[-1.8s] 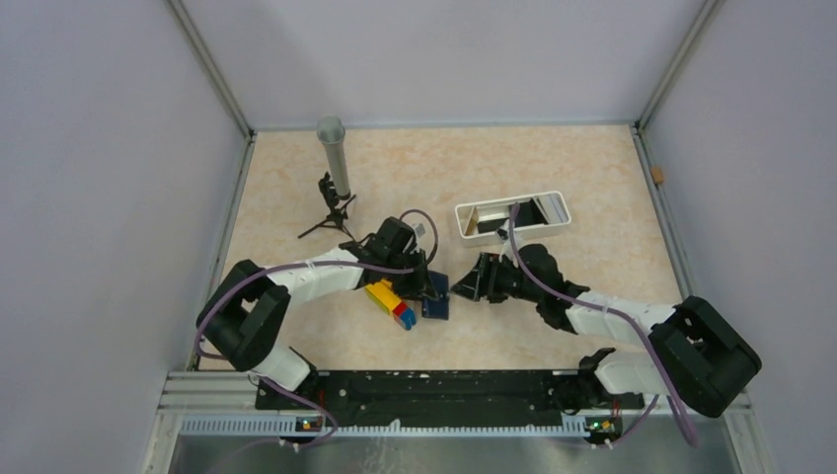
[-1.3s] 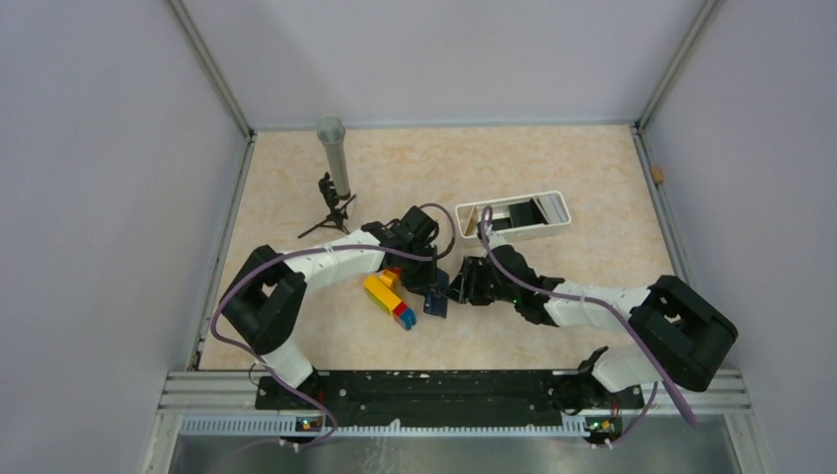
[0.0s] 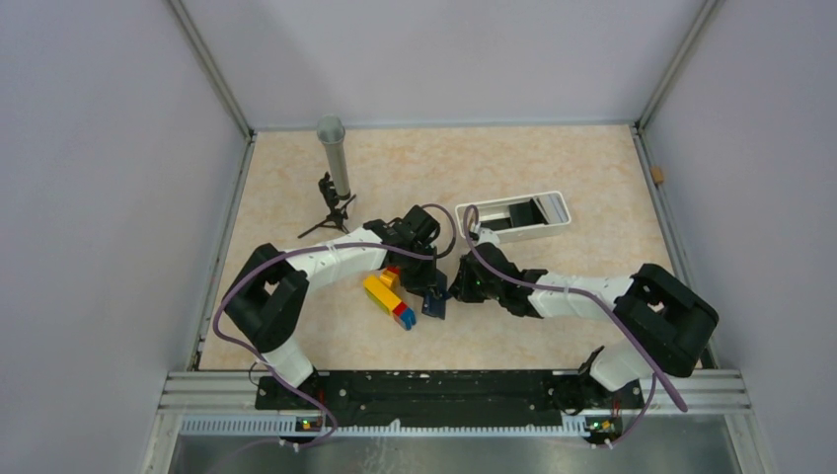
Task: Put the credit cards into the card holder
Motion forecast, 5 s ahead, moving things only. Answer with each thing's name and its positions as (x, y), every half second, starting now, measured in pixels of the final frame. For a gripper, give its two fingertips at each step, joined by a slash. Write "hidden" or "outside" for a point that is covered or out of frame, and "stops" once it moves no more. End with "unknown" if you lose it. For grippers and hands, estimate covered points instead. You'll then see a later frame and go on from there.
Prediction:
dark blue card holder: (435, 296) (435, 296) (435, 296) (435, 296) (435, 296) (435, 296) (453, 296) stops
robot's left gripper: (431, 297)/(435, 296) (431, 297)/(435, 296) (431, 297)/(435, 297) (431, 297)/(435, 297) (431, 297)/(435, 297) (431, 296)/(435, 296) (449, 299)/(453, 298) (428, 295)/(452, 294) (434, 294)/(456, 293) (437, 301)/(454, 300) (442, 303)/(451, 302)
robot's right gripper: (449, 290)/(451, 290) (450, 289)/(450, 289) (448, 290)/(448, 290) (444, 293)/(444, 293) (444, 294)/(444, 294) (444, 291)/(444, 291) (487, 276)/(487, 276) (490, 284)/(494, 284) (471, 288)/(481, 290) (466, 290)/(476, 293) (462, 291)/(470, 293)

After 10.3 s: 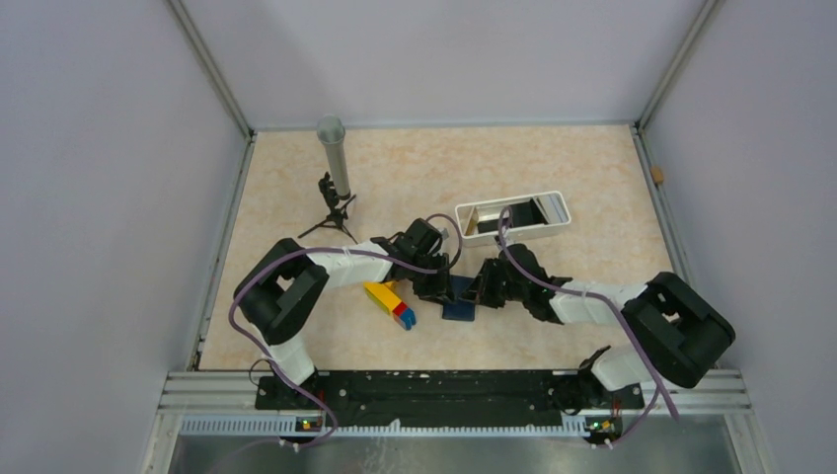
robot's left gripper: (448, 303)/(454, 303) (450, 302)/(456, 301) (447, 300)/(457, 299) (437, 285)/(452, 284) (436, 272)/(456, 273) (438, 276)/(458, 278) (441, 285)/(459, 287) (453, 288)/(467, 290) stops
robot's right gripper: (461, 295)/(461, 295) (464, 295)/(464, 295) (465, 296)/(465, 296) (466, 287)/(466, 287) (475, 268)/(486, 270) (480, 284)/(494, 287) (473, 286)/(488, 288) (474, 295)/(487, 296) stops

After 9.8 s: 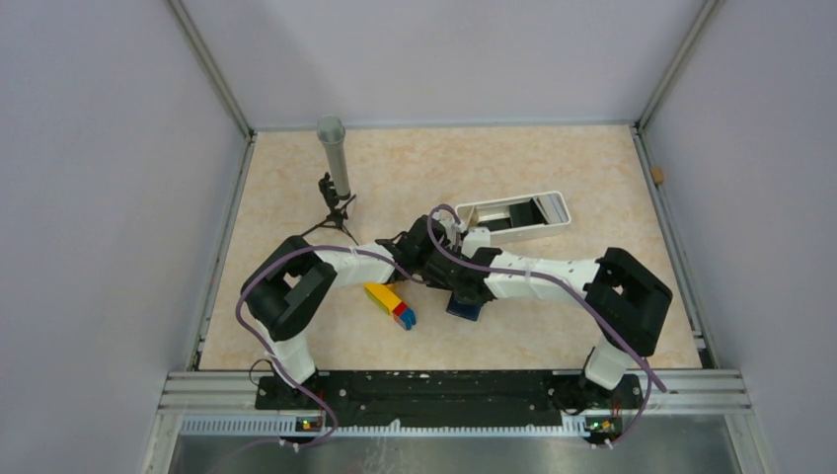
robot's right gripper: (470, 293)/(474, 293) (471, 296)/(472, 296) (473, 294)/(474, 294) (470, 294)/(481, 293) (482, 298)/(501, 298) (496, 294)/(516, 297) (487, 296)/(504, 299) (488, 296)/(504, 300) (485, 296)/(495, 299) (480, 298)/(486, 301) (479, 298)/(483, 300)

